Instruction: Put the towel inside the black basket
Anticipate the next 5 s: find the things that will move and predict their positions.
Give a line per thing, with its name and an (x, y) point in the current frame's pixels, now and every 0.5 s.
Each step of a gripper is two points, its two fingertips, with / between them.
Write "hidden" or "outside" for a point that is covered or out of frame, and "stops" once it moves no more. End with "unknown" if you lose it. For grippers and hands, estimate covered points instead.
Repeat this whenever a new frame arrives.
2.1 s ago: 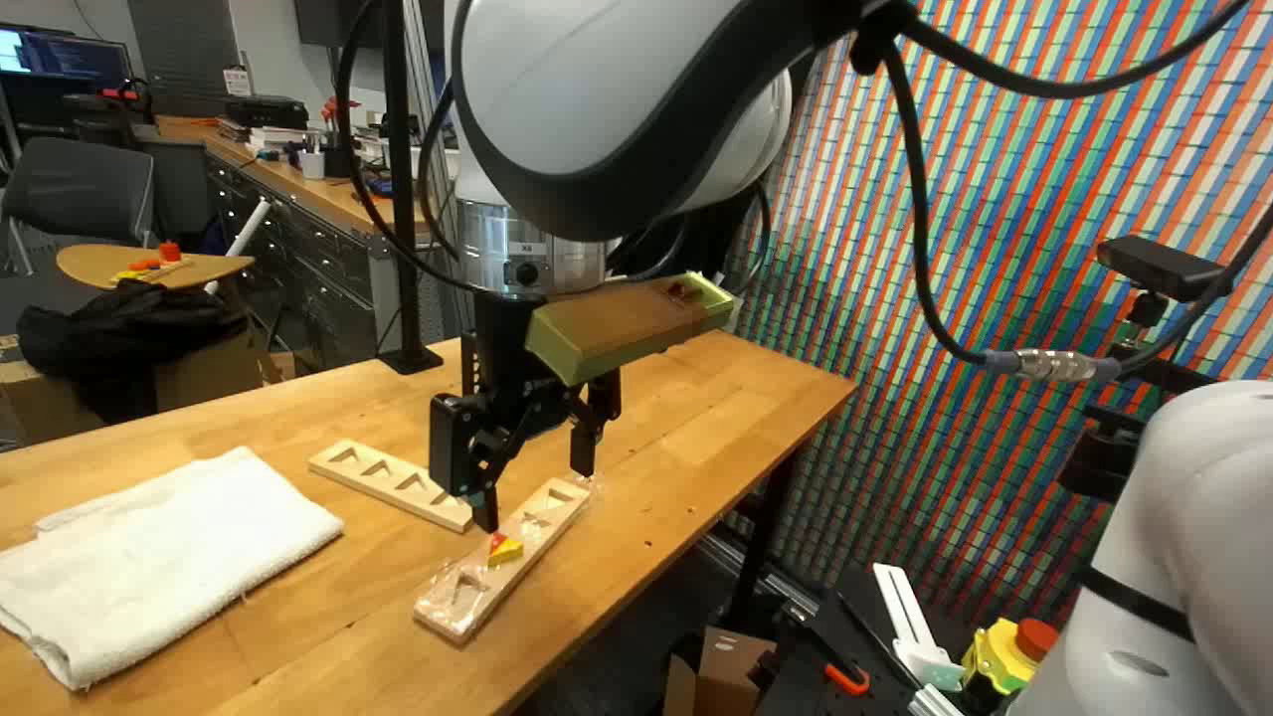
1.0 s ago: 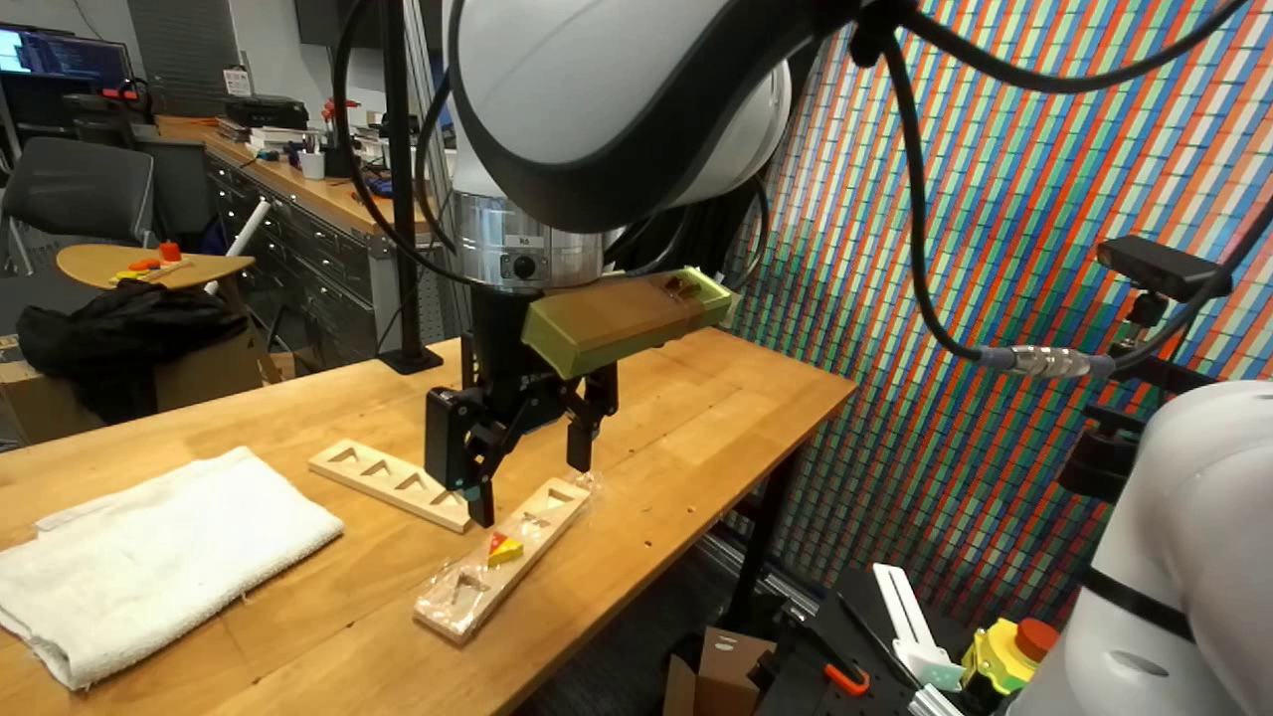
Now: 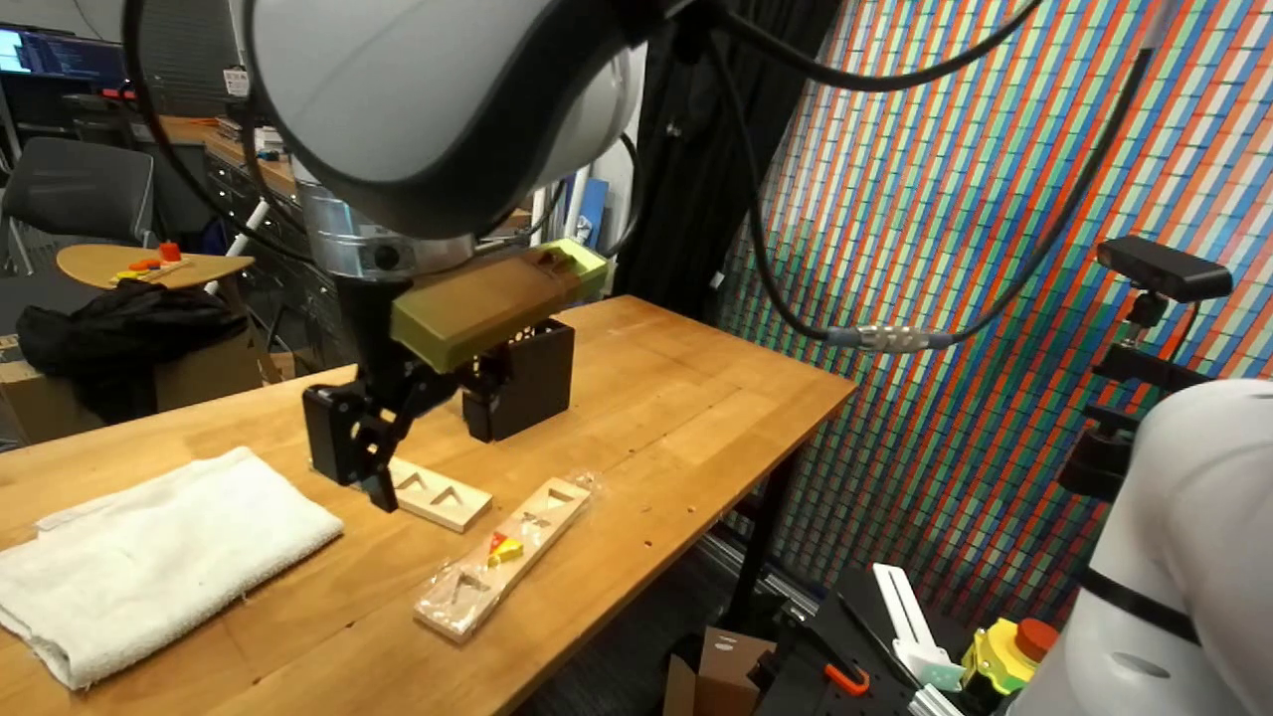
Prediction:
white towel: (155, 561) (155, 561) (155, 561) (155, 561) (154, 563) (153, 567) (173, 554) (195, 539) (217, 525) (329, 397) (446, 316)
gripper: (480, 437)/(393, 500) (342, 398)/(240, 462) (241, 389)/(131, 452) (203, 429)/(103, 489) (196, 505)/(94, 568) (176, 531)/(96, 580) (126, 550)/(105, 562) (133, 533)/(119, 541) (204, 461)/(192, 468) (326, 341)/(317, 346) (443, 278)/(436, 281)

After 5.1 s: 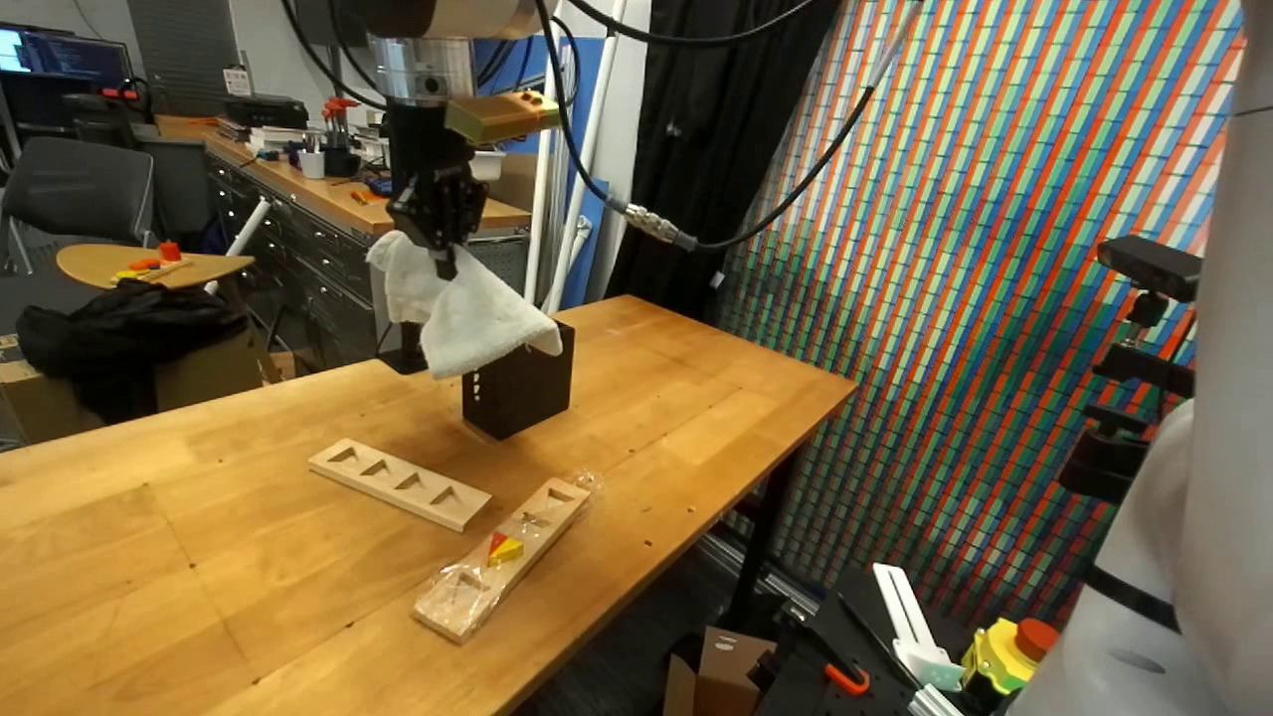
white towel: (461, 308) (508, 298) (531, 300) (531, 315) (523, 334) stops
gripper: (457, 273)/(451, 276) (527, 259)/(523, 262) (531, 267)/(527, 269) (526, 292)/(522, 295) (520, 314)/(515, 316) (520, 328)/(516, 330) (521, 341)/(517, 342) (521, 345)/(517, 347) (520, 345)/(517, 347) (524, 341)/(514, 345) (527, 336)/(510, 342)

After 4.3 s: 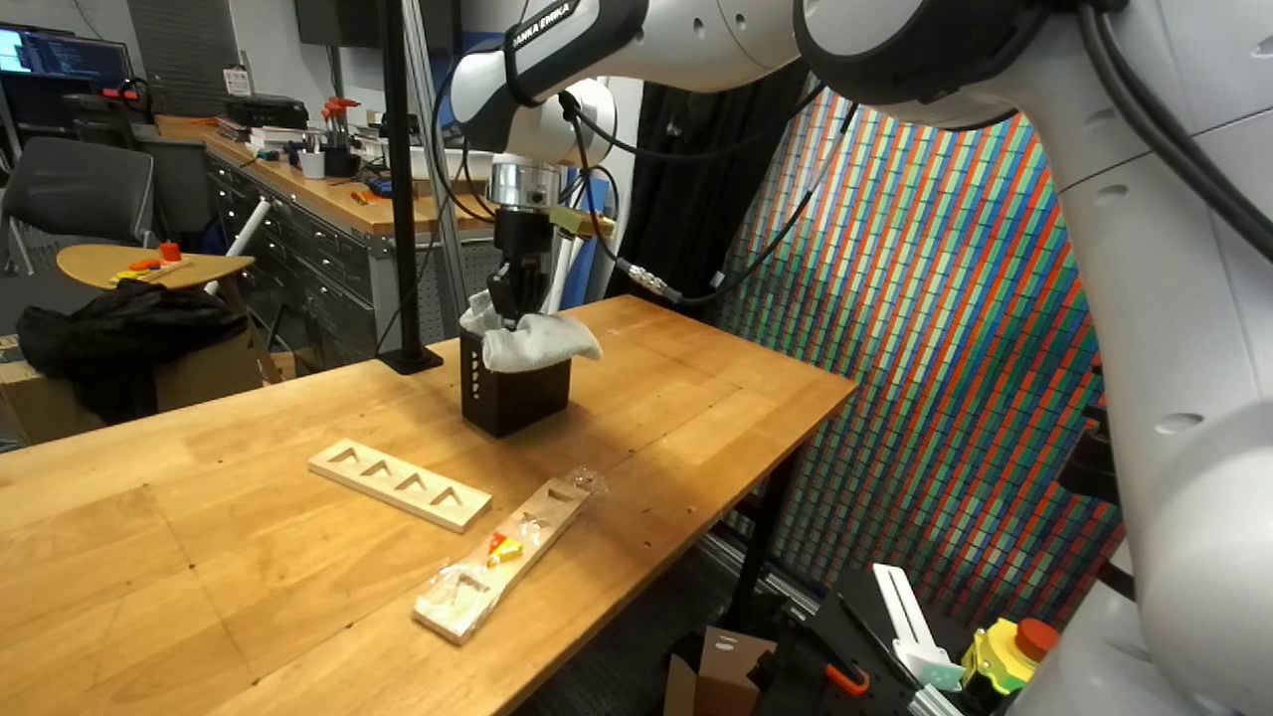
gripper: (521, 343)/(517, 345) (528, 335)/(508, 342) (521, 338)/(516, 340) (523, 334)/(512, 338) (522, 327)/(511, 331) (522, 320)/(510, 324) (526, 304)/(504, 313) (532, 288)/(518, 294) (535, 268)/(526, 274) (525, 271)/(524, 271) (515, 287)/(515, 287)

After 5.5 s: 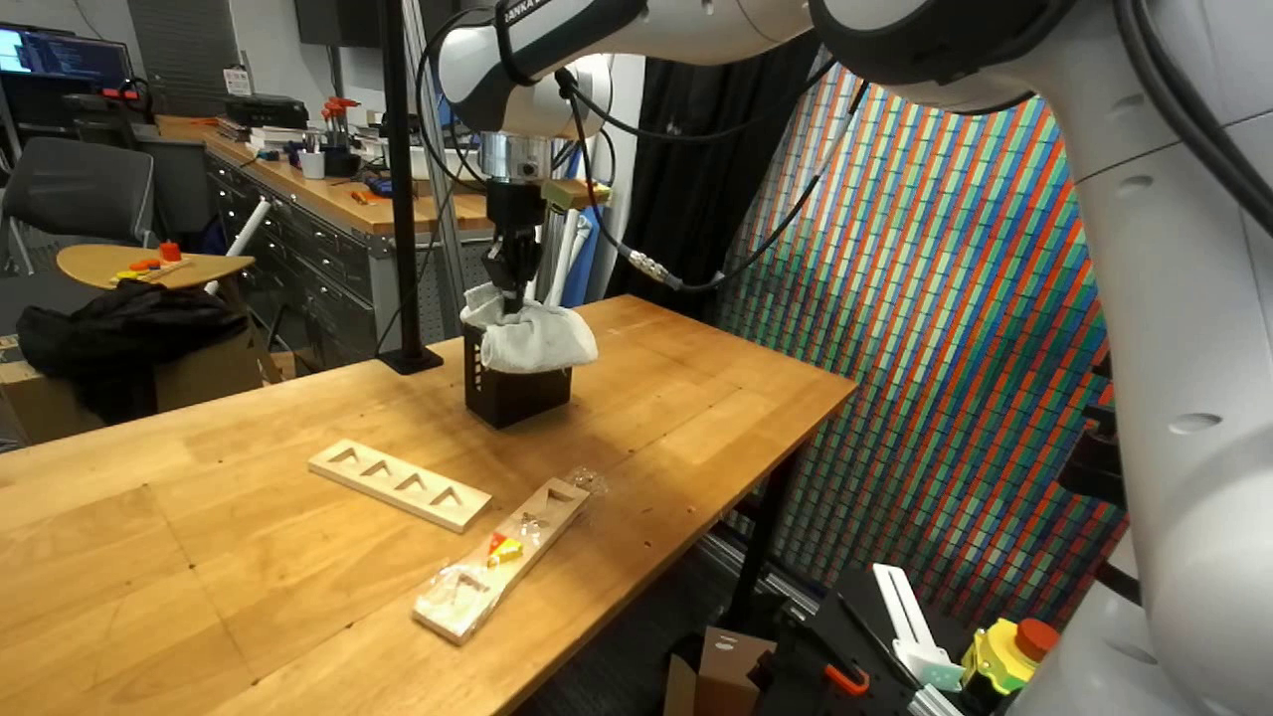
gripper: (516, 314)/(516, 314) (517, 332)/(516, 332) (517, 344)/(517, 344) (517, 358)/(517, 358) (517, 374)/(516, 374) (517, 370)/(516, 371) (517, 343)/(517, 343) (522, 299)/(522, 299) (532, 282)/(532, 282) (536, 285)/(536, 286) (539, 304)/(539, 304)

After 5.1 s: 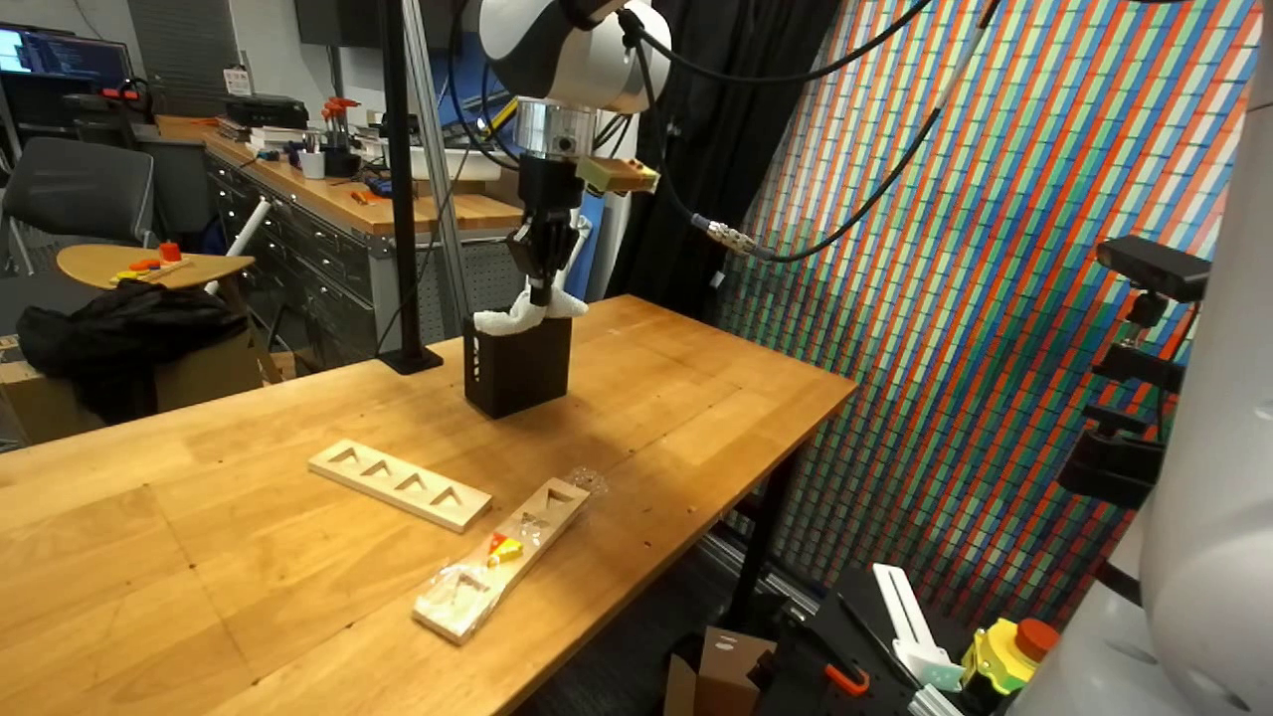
white towel: (523, 332) (523, 332) (523, 332) (523, 334) (523, 335) (521, 338) (519, 344) (518, 351) (517, 358) stops
gripper: (542, 304)/(541, 304) (548, 303)/(548, 303) (539, 300)/(539, 300) (540, 297)/(540, 298) (539, 301)/(539, 302) (533, 307)/(532, 307) (532, 320)/(531, 321) (525, 333)/(525, 333) (526, 350)/(526, 350) (527, 355)/(527, 355) (529, 341)/(529, 341)

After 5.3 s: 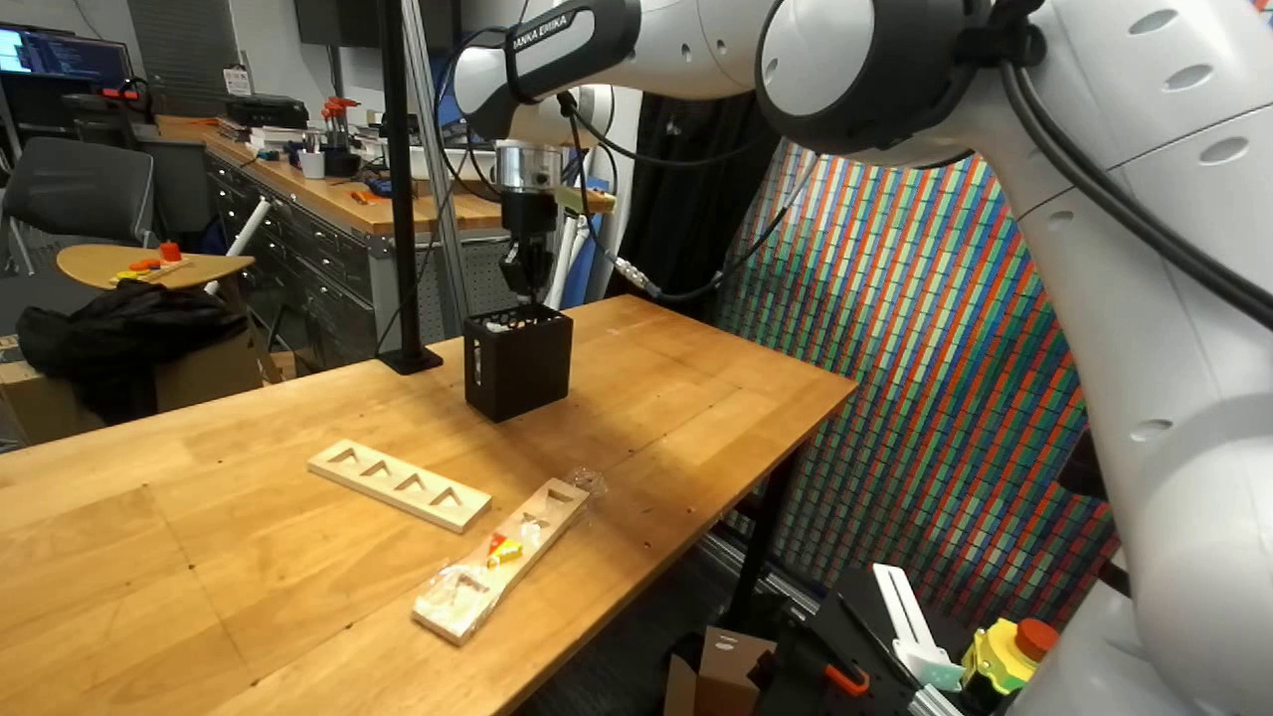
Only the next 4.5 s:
gripper: (531, 319)/(531, 319) (516, 309)/(516, 309) (498, 312)/(498, 312) (494, 323)/(494, 323) (494, 327)/(494, 327) (500, 325)/(500, 325) (510, 323)/(509, 323) (509, 324)/(509, 324) (507, 326)/(507, 326) (506, 334)/(506, 334)

